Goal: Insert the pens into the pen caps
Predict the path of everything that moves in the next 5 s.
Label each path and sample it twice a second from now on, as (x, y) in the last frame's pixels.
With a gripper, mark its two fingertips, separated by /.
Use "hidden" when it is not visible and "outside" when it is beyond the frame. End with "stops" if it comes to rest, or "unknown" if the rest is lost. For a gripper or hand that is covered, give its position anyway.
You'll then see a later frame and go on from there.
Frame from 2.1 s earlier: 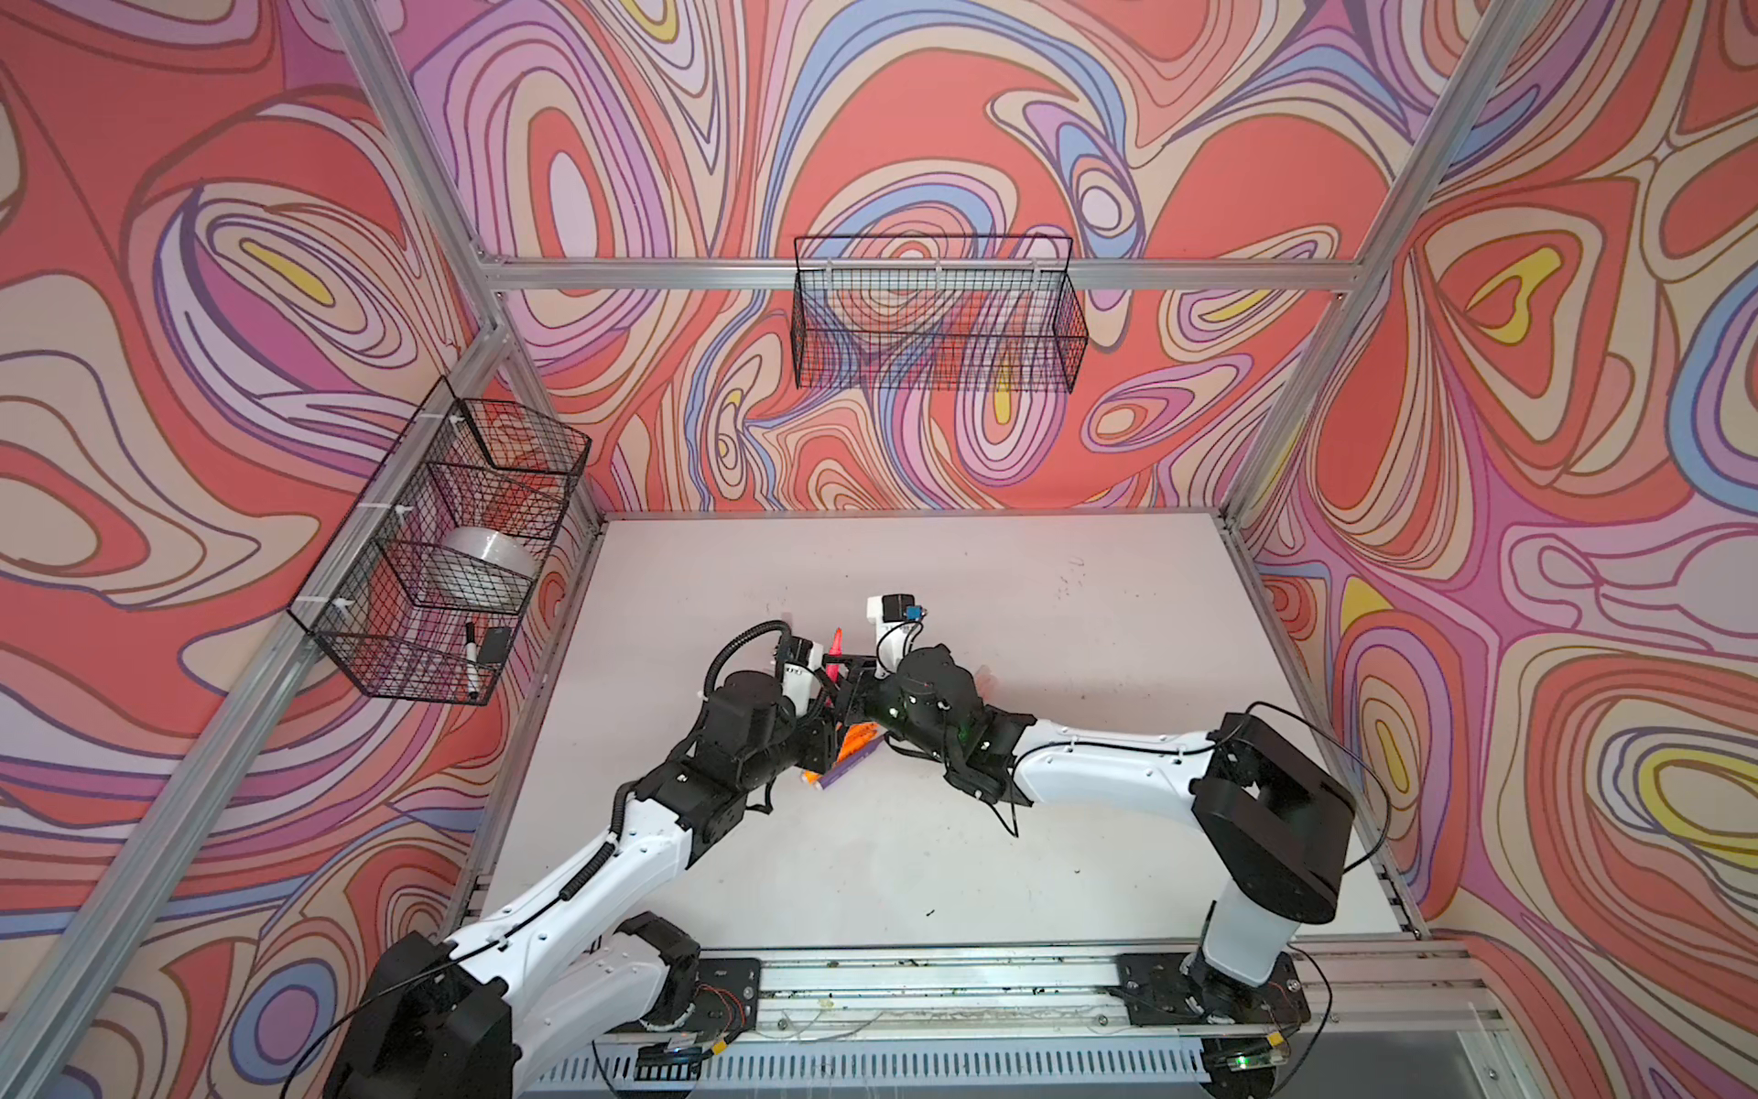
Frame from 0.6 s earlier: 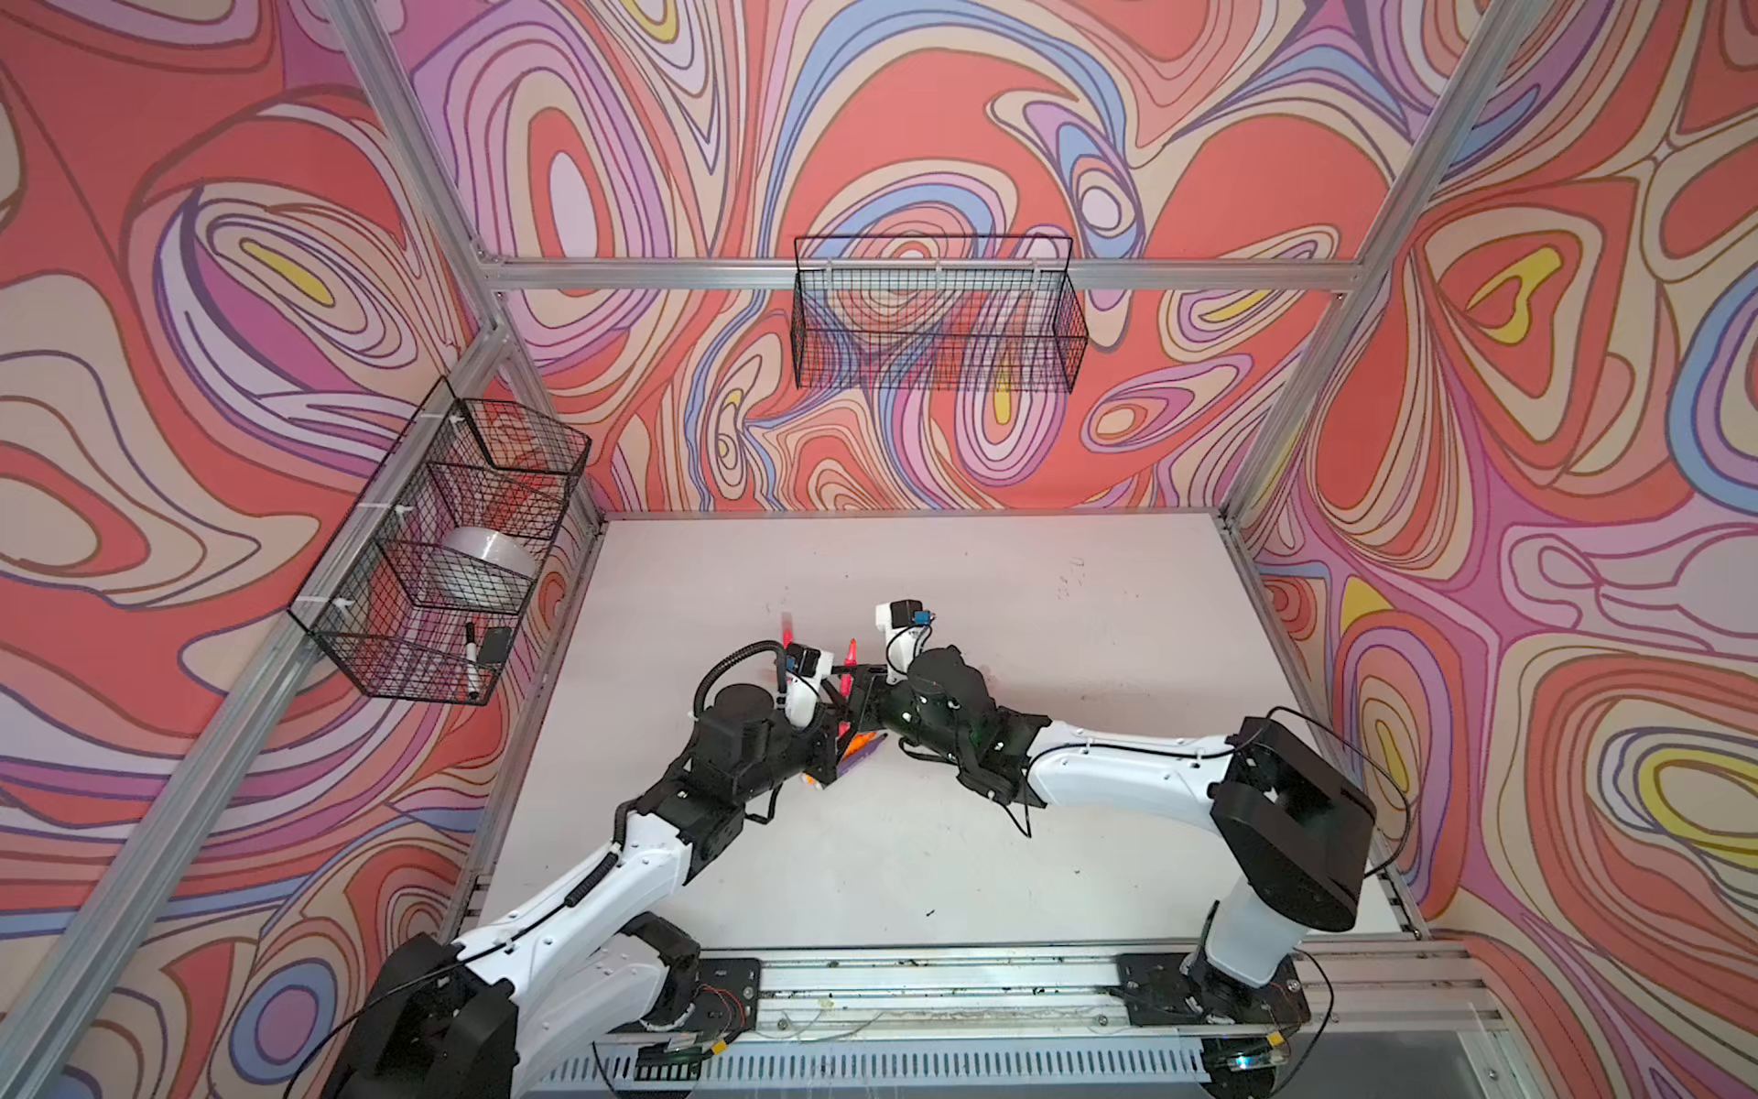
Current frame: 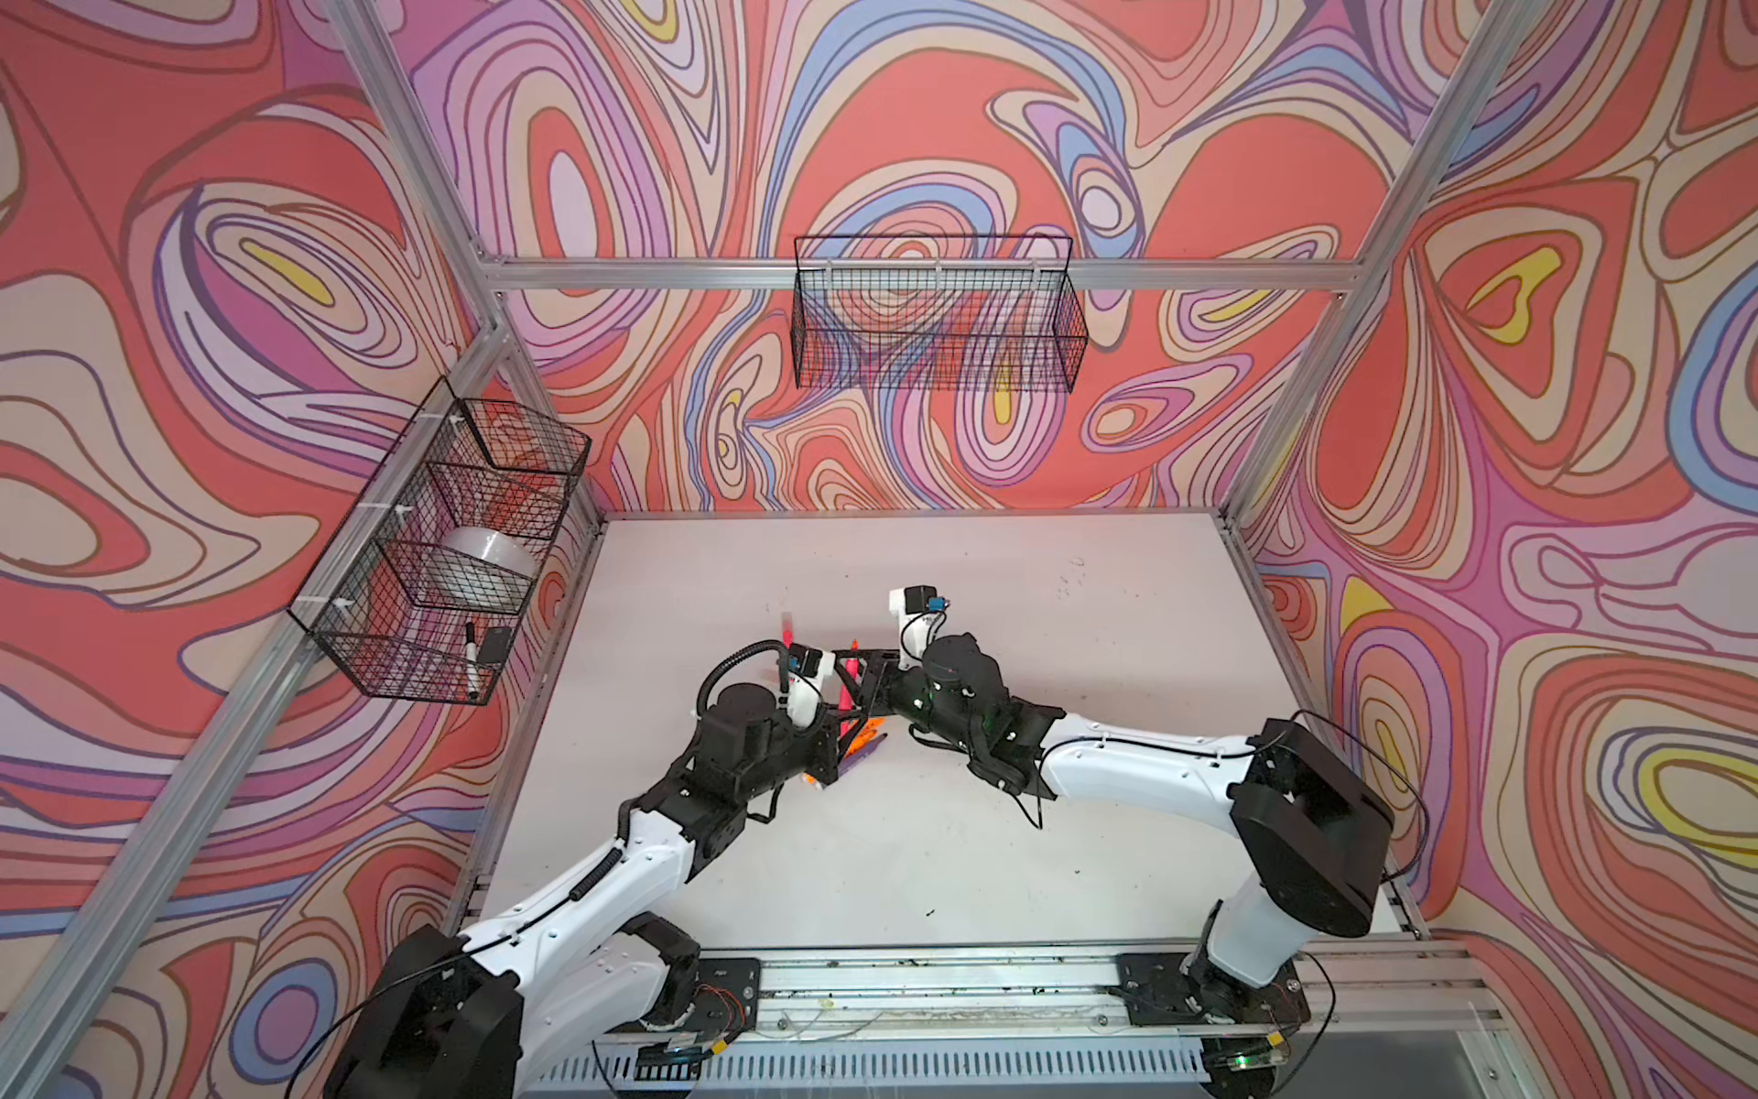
pink highlighter pen: (849, 676) (847, 676) (825, 675) (743, 670) (668, 666) (673, 678) (678, 691) stops
pink highlighter pen: (788, 648) (788, 648) (788, 648) (788, 648) (788, 648) hidden hidden hidden (860, 651) (873, 655) hidden
robot's left gripper: (858, 712)/(865, 715) (853, 710)/(868, 716) (852, 698)/(867, 704) (800, 673)/(807, 673) (688, 690)/(697, 685) (696, 718)/(704, 713) stops
robot's right gripper: (833, 654)/(846, 655) (836, 657)/(840, 657) (833, 661)/(837, 661) (822, 664)/(854, 663) (812, 624)/(836, 621) (779, 661)/(807, 647) (761, 666)/(780, 652) (754, 680)/(772, 666) (757, 682)/(769, 672) (766, 680)/(770, 677) (818, 678)/(824, 675)

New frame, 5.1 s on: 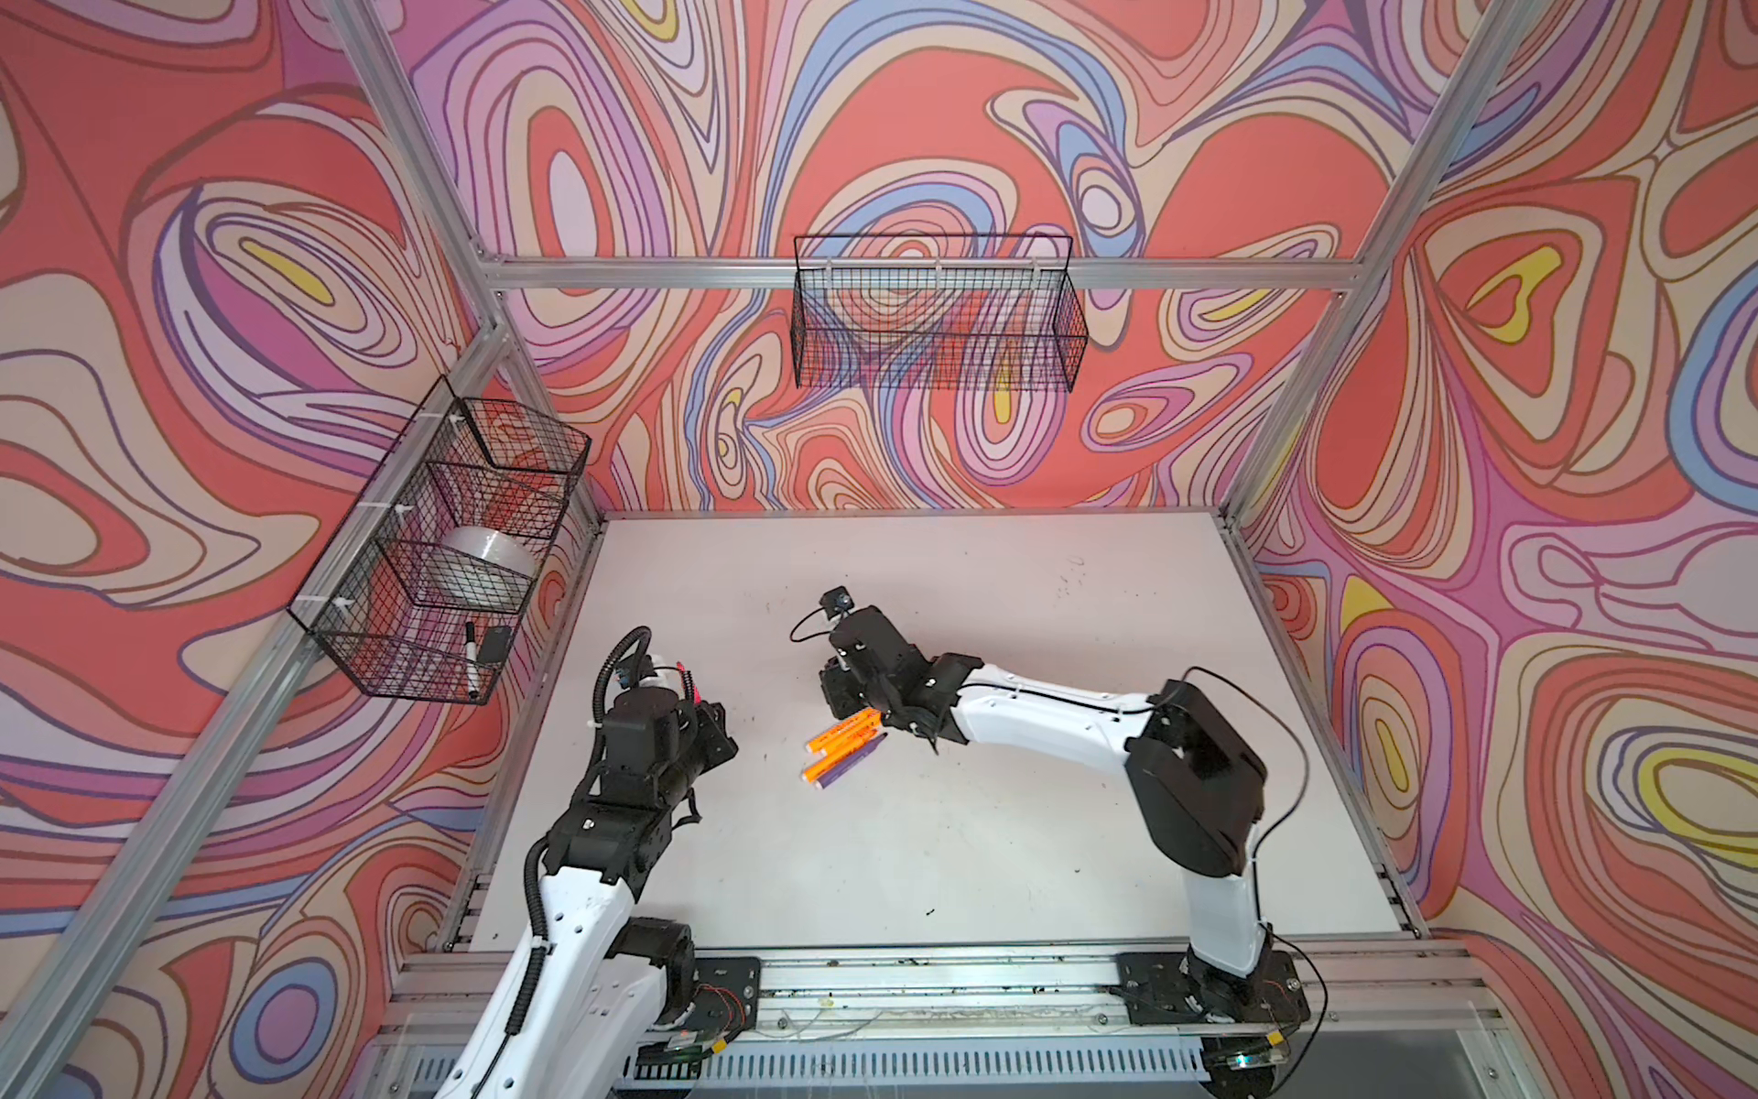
pink highlighter pen: (689, 701) (821, 687) (856, 687) (862, 687) (862, 687) (861, 686) (858, 684) (861, 690) (906, 725) (930, 724) (946, 723)
robot's left gripper: (711, 714)/(719, 710) (834, 709)/(842, 710) (875, 711)/(883, 714) (874, 710)/(881, 713) (873, 710)/(881, 712) (872, 709)/(880, 711) (872, 708)/(880, 711) (865, 709)/(873, 710) (933, 760)/(939, 763) (958, 746)/(963, 750) (966, 745)/(972, 748)
robot's right gripper: (829, 668)/(835, 666) (946, 676)/(952, 676) (964, 752)/(970, 753) (959, 765)/(973, 765) (952, 764)/(972, 763) (949, 762)/(965, 760) (954, 760)/(960, 760) (962, 740)/(968, 739) (975, 661)/(980, 662) (984, 646)/(988, 647) (983, 643)/(987, 643)

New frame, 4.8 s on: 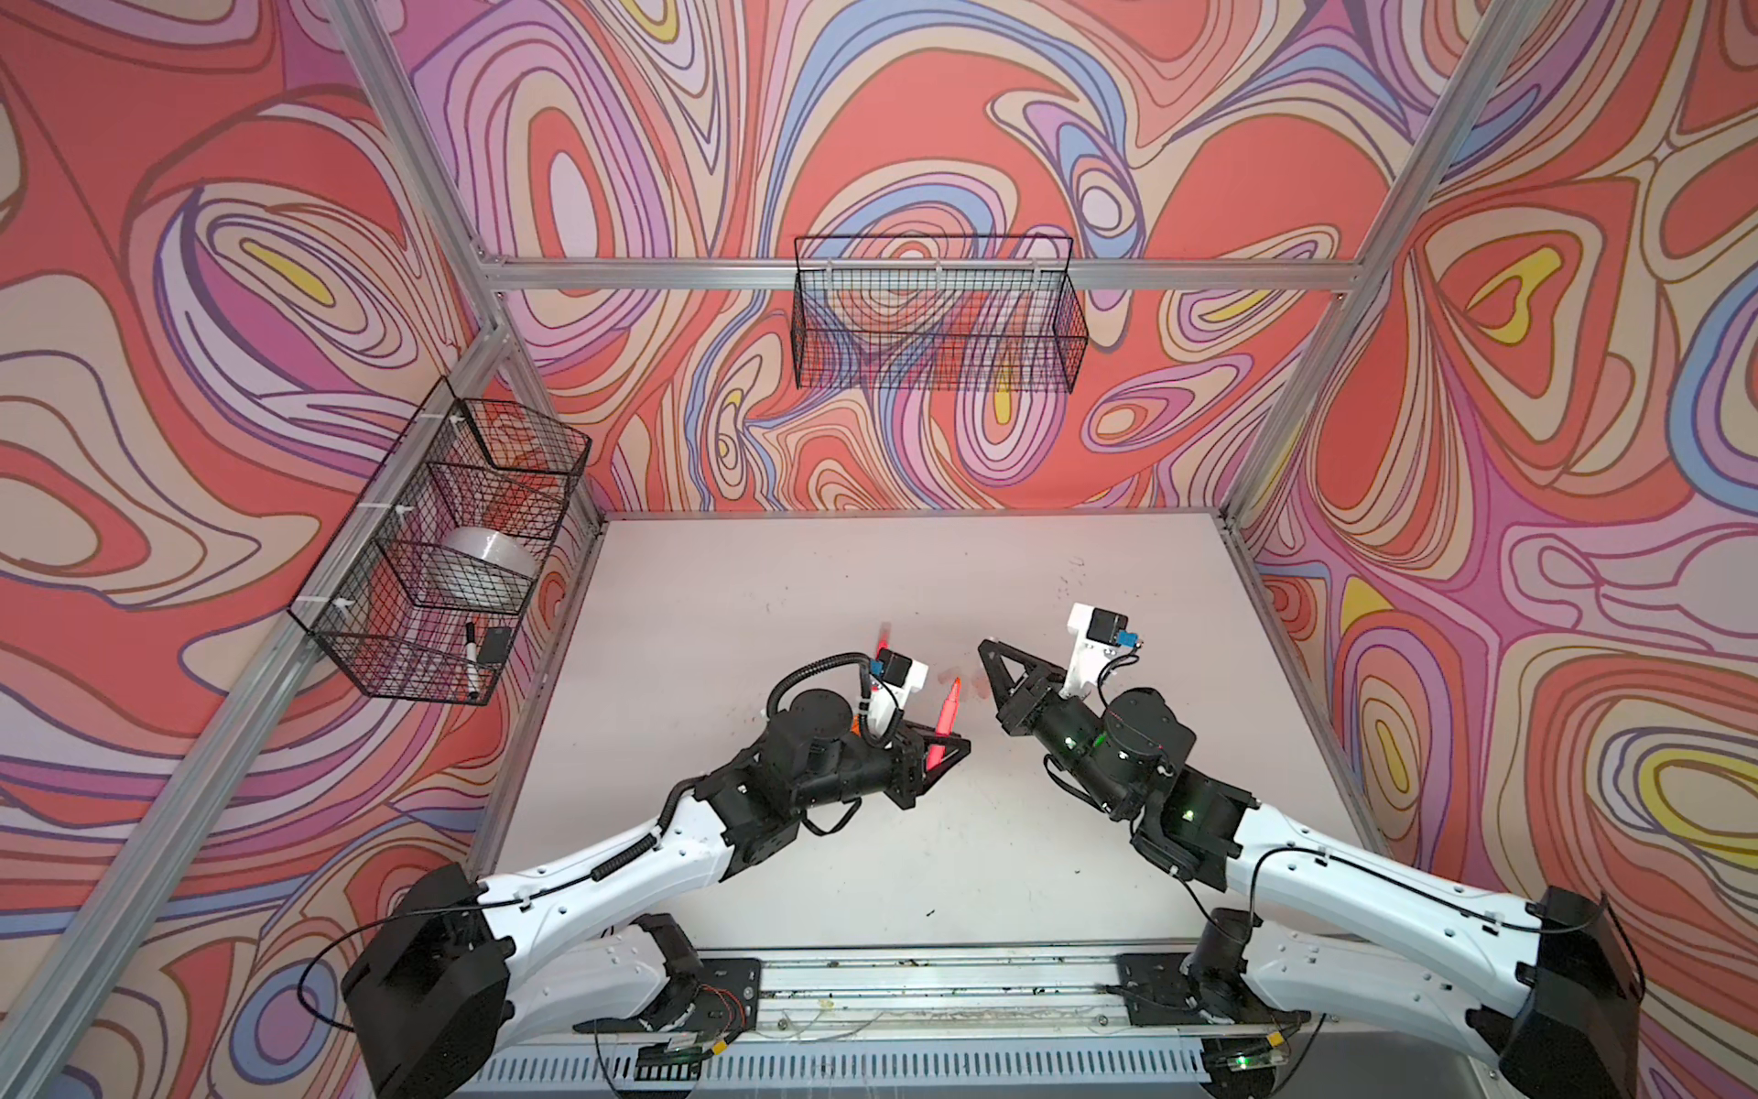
translucent pen cap: (983, 648) (974, 654) (967, 658) (961, 659) (964, 654) (948, 651) (945, 654) (937, 650) (933, 664) (931, 690) (937, 695)
robot's left gripper: (962, 743)/(968, 747) (968, 744)/(974, 748) (970, 743)/(975, 746) (968, 737)/(974, 740) (968, 729)/(974, 732) (958, 720)/(964, 723) (953, 720)/(959, 724) (949, 722)/(955, 726) (941, 703)/(948, 709) (929, 719)/(936, 726) (934, 727)/(941, 734)
robot's right gripper: (984, 644)/(988, 645) (975, 647)/(979, 648) (967, 653)/(971, 653) (959, 655)/(963, 655) (962, 650)/(966, 650) (944, 648)/(947, 648) (940, 653)/(943, 652) (939, 664)/(942, 664) (963, 681)/(985, 681) (947, 669)/(970, 667) (930, 664)/(946, 662)

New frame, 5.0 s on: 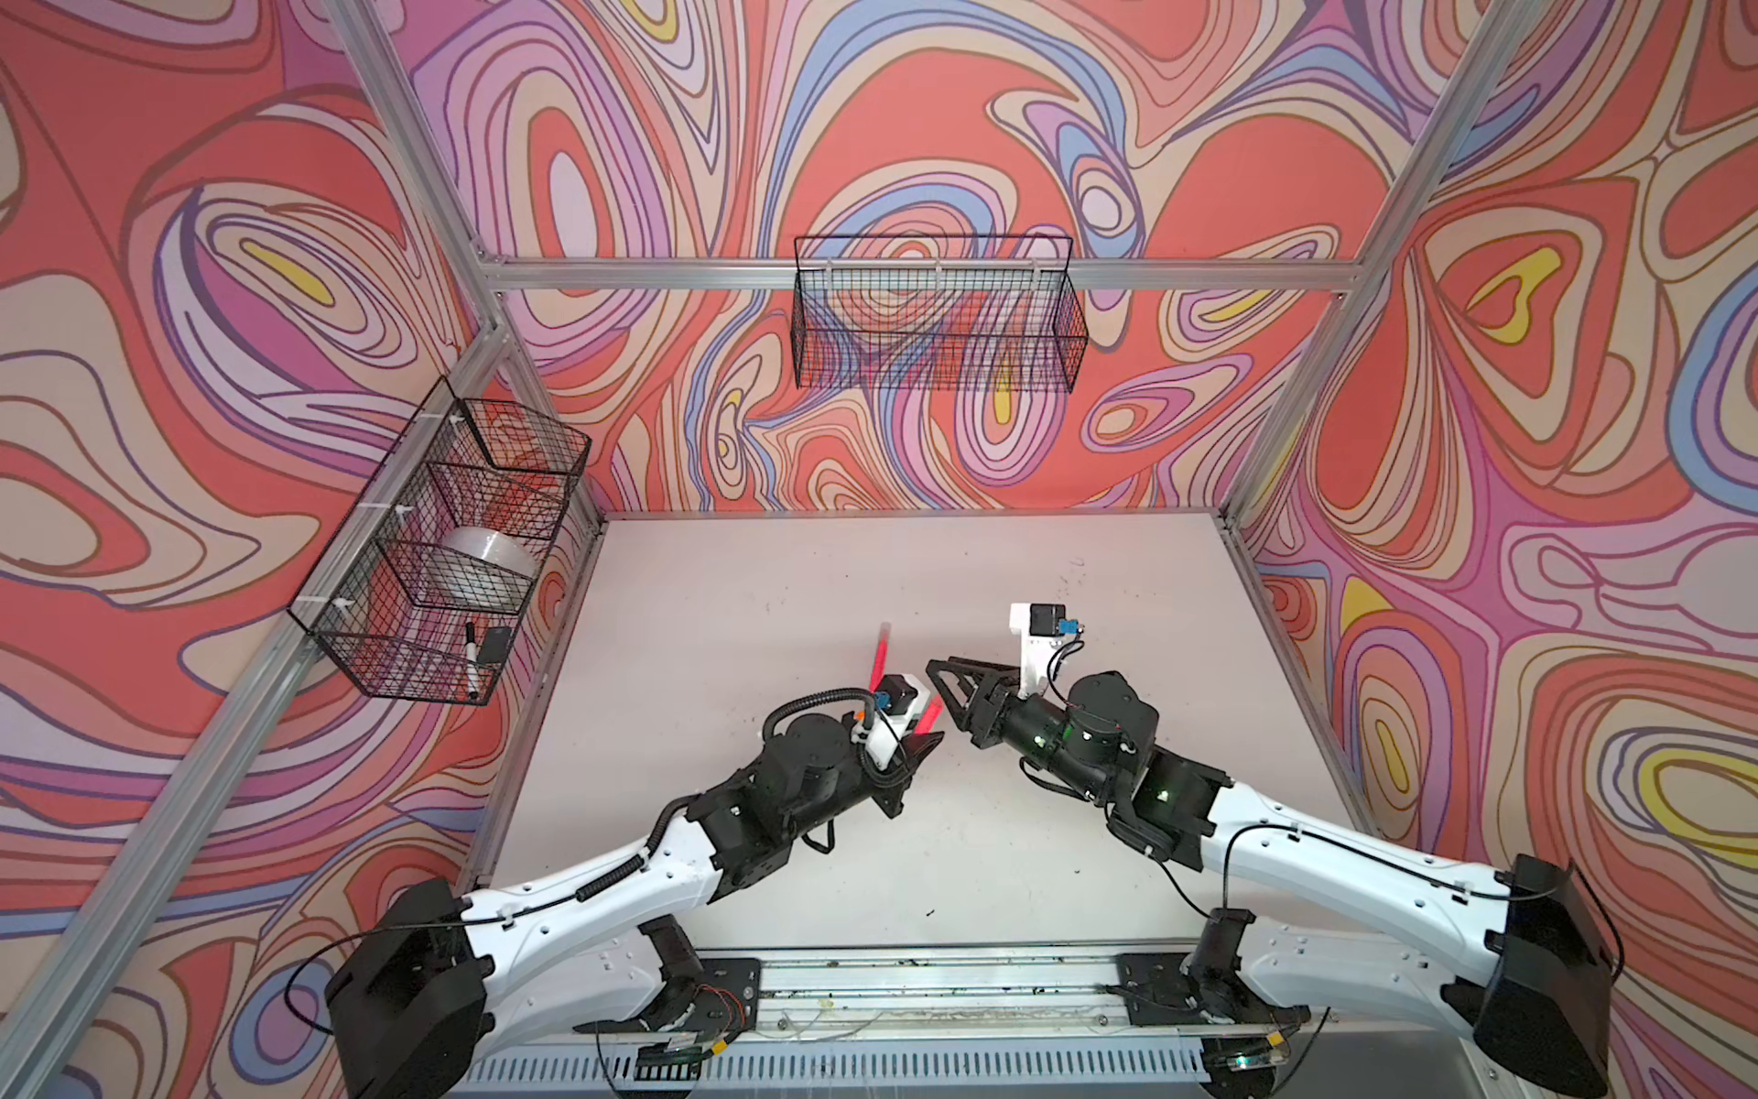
pink highlighter pen: (923, 723) (920, 720) (920, 717) (912, 712) (894, 700) (884, 709) (878, 719) (866, 697) (825, 632) (827, 646) hidden
translucent pen cap: (937, 695) (934, 695) (934, 692) (926, 684) (910, 675) (901, 681) (896, 689) (882, 669) (830, 601) (830, 621) hidden
robot's left gripper: (934, 727)/(941, 734) (931, 726)/(938, 733) (927, 722)/(934, 729) (920, 717)/(926, 724) (897, 702)/(904, 709) (882, 698)/(889, 705) (891, 720)/(895, 725) (881, 689)/(886, 695) (832, 654)/(839, 655) (833, 651)/(840, 651) (837, 669)/(844, 668)
robot's right gripper: (930, 664)/(946, 662) (927, 661)/(931, 661) (925, 662)/(929, 661) (919, 658)/(923, 658) (908, 653)/(912, 654) (894, 653)/(898, 654) (890, 661)/(894, 661) (888, 670)/(897, 669) (928, 701)/(972, 691) (1061, 647)/(1118, 664) (1119, 656)/(1179, 683)

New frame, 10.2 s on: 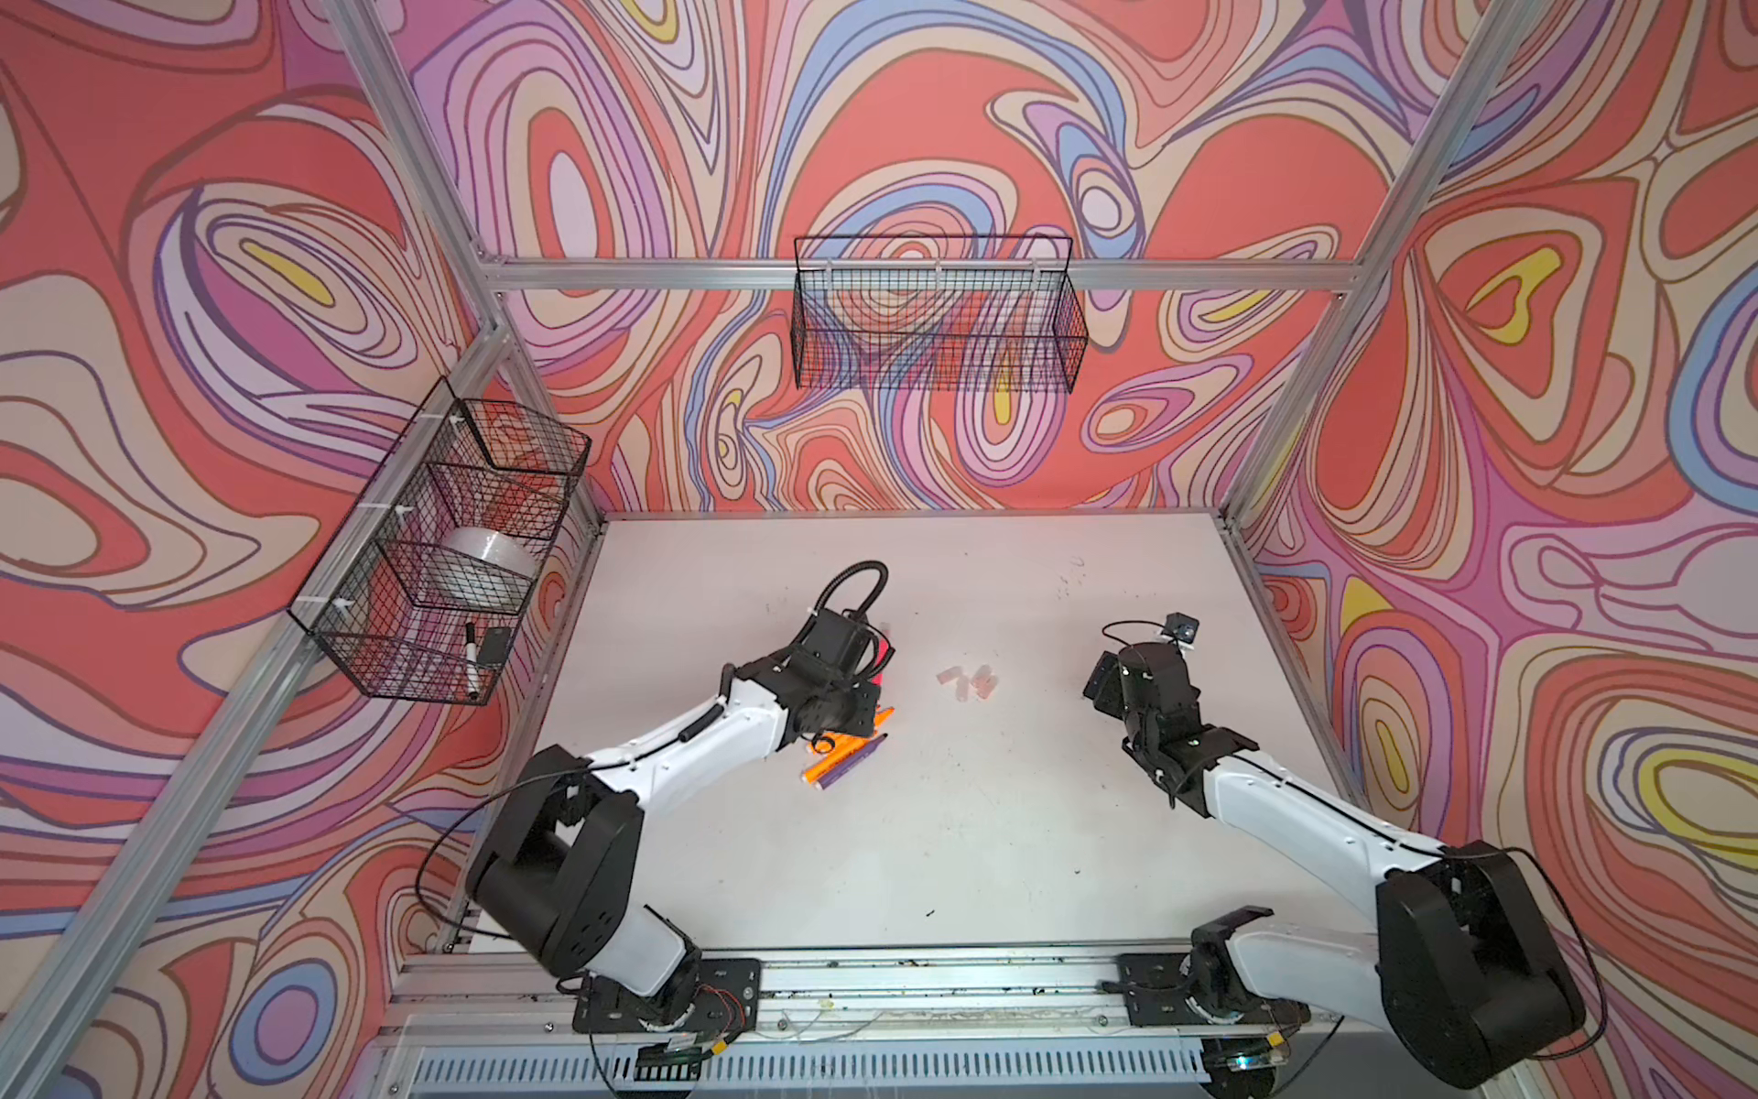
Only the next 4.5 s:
purple pen: (852, 761) (852, 761) hidden hidden hidden hidden (912, 720) (922, 723) (933, 727) (937, 725)
robot's left gripper: (851, 704)/(867, 707) (841, 753)/(867, 761) (842, 762)/(869, 771) (850, 766)/(874, 776) (853, 777)/(872, 785) (860, 780)/(867, 784) (892, 742)/(900, 745) (912, 746)/(919, 749) (927, 752)/(934, 756) (928, 750)/(934, 754)
robot's right gripper: (1104, 659)/(1159, 681) (1104, 657)/(1158, 679) (1103, 657)/(1158, 678) (1103, 657)/(1157, 678) (1103, 657)/(1157, 678) (1103, 658)/(1153, 679) (1001, 685)/(1036, 696) (947, 711)/(977, 718) (925, 711)/(945, 716) (928, 715)/(933, 717)

